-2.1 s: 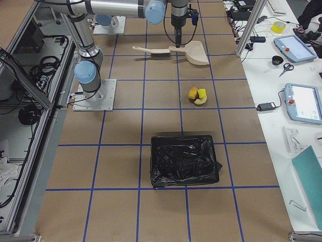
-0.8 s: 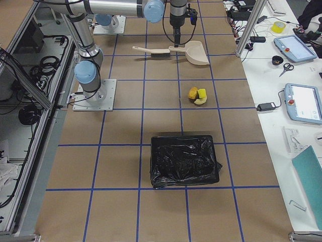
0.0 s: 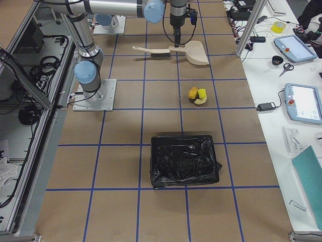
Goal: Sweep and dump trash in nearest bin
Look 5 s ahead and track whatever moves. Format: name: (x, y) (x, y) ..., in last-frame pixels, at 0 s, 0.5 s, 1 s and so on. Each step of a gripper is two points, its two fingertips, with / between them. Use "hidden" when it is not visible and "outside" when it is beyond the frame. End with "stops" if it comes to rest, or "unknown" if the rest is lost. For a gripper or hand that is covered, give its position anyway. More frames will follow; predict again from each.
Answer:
beige dustpan: (194, 52) (194, 52) (194, 52) (194, 52) (194, 52) (194, 52) (194, 52) (194, 51) (194, 50) (196, 51) (203, 52)
robot's left gripper: outside outside outside/(165, 2) (159, 10)/(157, 17) (151, 26)/(149, 33) (145, 36)/(143, 42) (142, 42)/(140, 48) (140, 47)/(137, 53) (137, 50)/(135, 54) (137, 51)/(136, 53) (138, 45)/(138, 47)
robot's right gripper: (175, 36)/(176, 47) (179, 38)/(181, 48) (185, 36)/(187, 46) (190, 36)/(192, 45) (185, 39)/(188, 48) (178, 45)/(182, 53) (175, 46)/(179, 53) (174, 48)/(178, 54) (175, 50)/(177, 53) (177, 48)/(178, 51) (185, 51)/(187, 54)

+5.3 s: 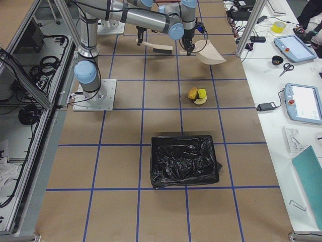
beige dustpan: (207, 53) (205, 68) (203, 83) (198, 97) (194, 105) stops
beige hand brush with black bristles: (158, 48) hidden hidden hidden (193, 47) (195, 58) (197, 69) (197, 78) (193, 84) (189, 88) (187, 84)
orange potato-shaped piece: (193, 93) (193, 93) (193, 93) hidden hidden hidden hidden hidden hidden (187, 97) (186, 98)
robot's left gripper: (142, 42)/(143, 44) (151, 38)/(152, 40) (162, 36)/(163, 38) (170, 40)/(171, 42) (174, 50)/(176, 53) (178, 65)/(179, 67) (179, 75)/(180, 77) (180, 80)/(181, 82) (178, 84)/(179, 86) (174, 91)/(175, 93) (171, 93)/(172, 95)
robot's right gripper: (188, 59)/(191, 61) (188, 80)/(193, 82) (186, 96)/(191, 98) (185, 114)/(191, 116) (188, 126)/(194, 127) (188, 127)/(194, 128) (189, 125)/(195, 126) (190, 123)/(196, 124) stops

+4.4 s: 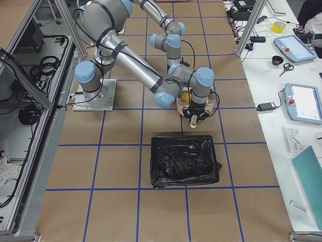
beige dustpan: (195, 104) (195, 104) (195, 103) (197, 98) (201, 88) (206, 78) (204, 86) (195, 103) (183, 121) (178, 137) (174, 153)
beige hand brush with black bristles: (189, 88) (188, 84) (186, 81) (183, 73) (179, 62) (175, 51) (166, 47) (161, 46) (160, 47) stops
orange potato-shaped piece: (187, 97) (186, 98) (185, 98) (186, 94) (190, 85) (195, 77) hidden hidden (169, 118) (165, 133) (162, 148)
pale yellow crescent-shaped piece: hidden hidden (205, 104) (207, 99) (211, 90) (214, 80) (213, 86) (205, 101) (194, 119) (190, 135) (187, 151)
robot's left gripper: (175, 90)/(175, 92) (171, 93)/(172, 95) (170, 87)/(170, 89) (177, 69)/(177, 71) (175, 51)/(175, 53) (157, 44)/(157, 46) (147, 40)/(147, 43) (142, 41)/(142, 43) (141, 41)/(141, 44) (140, 43)/(140, 45) (141, 44)/(141, 46)
robot's right gripper: (190, 122)/(196, 123) (190, 121)/(196, 122) (190, 121)/(196, 121) (191, 117)/(196, 117) (189, 111)/(194, 112) (192, 102)/(198, 104) (194, 104)/(200, 106) (188, 119)/(195, 120) (175, 140)/(183, 141) (168, 160)/(176, 161) (168, 177)/(176, 177)

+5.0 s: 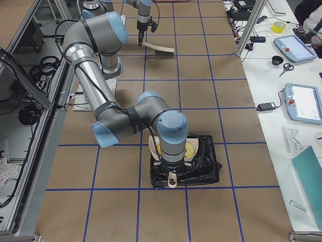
beige dustpan: (174, 153) (174, 159) (174, 164) (173, 164) (172, 164) (172, 164) (173, 166) (174, 167) (178, 161) (185, 149) (198, 125)
orange potato-shaped piece: (162, 148) (163, 147) (165, 147) hidden hidden hidden hidden (165, 156) stops
pale yellow crescent-shaped piece: (187, 151) (188, 156) (189, 161) (188, 158) (187, 154) (186, 151) stops
robot's left gripper: (141, 44)/(141, 46) (142, 44)/(141, 46) (142, 44)/(142, 46) (142, 44)/(141, 47) (142, 45)/(141, 47) (143, 44)/(142, 47) (153, 30)/(151, 37) (169, 5)/(170, 12) outside outside outside
robot's right gripper: (168, 177)/(176, 177) (168, 188)/(176, 189) (168, 188)/(177, 189) (166, 190)/(175, 191) (165, 192)/(174, 193) (166, 180)/(175, 182) (166, 180)/(175, 181) (166, 179)/(176, 180) (167, 177)/(176, 179) (172, 167)/(181, 169) (189, 132)/(197, 133)

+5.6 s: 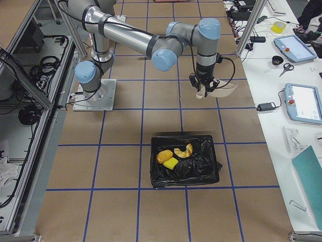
beige dustpan: (218, 88) (216, 72) (215, 56) (211, 48) (204, 49) (197, 50) (196, 51) stops
robot's right gripper: (200, 94)/(206, 96) (200, 72)/(204, 75) (193, 52)/(196, 55) (191, 46)/(192, 49) (182, 45)/(183, 48) (179, 46)/(180, 49) (178, 47)/(179, 50) (178, 46)/(179, 49) (177, 46)/(178, 49) (177, 46)/(178, 49) (177, 43)/(178, 50)

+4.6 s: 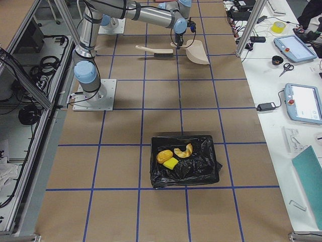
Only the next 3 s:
robot's right gripper: (177, 46)/(178, 49) (177, 42)/(179, 50) (179, 40)/(181, 48) (183, 39)/(186, 47) (181, 34)/(184, 43) (178, 33)/(181, 42) (175, 30)/(177, 39)

